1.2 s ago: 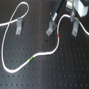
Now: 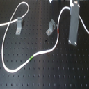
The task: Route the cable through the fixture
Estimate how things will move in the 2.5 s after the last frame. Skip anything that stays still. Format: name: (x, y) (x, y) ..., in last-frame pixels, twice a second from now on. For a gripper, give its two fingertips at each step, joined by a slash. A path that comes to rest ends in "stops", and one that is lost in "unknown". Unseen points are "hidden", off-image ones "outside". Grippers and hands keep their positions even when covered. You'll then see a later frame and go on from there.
white cable: (31, 39) (32, 38) (32, 36) (32, 36) stops
robot gripper: (73, 15)/(75, 13) (72, 15)/(74, 13) (72, 14)/(74, 13) (73, 14)/(74, 13) (72, 15)/(74, 13) (72, 16)/(73, 15)

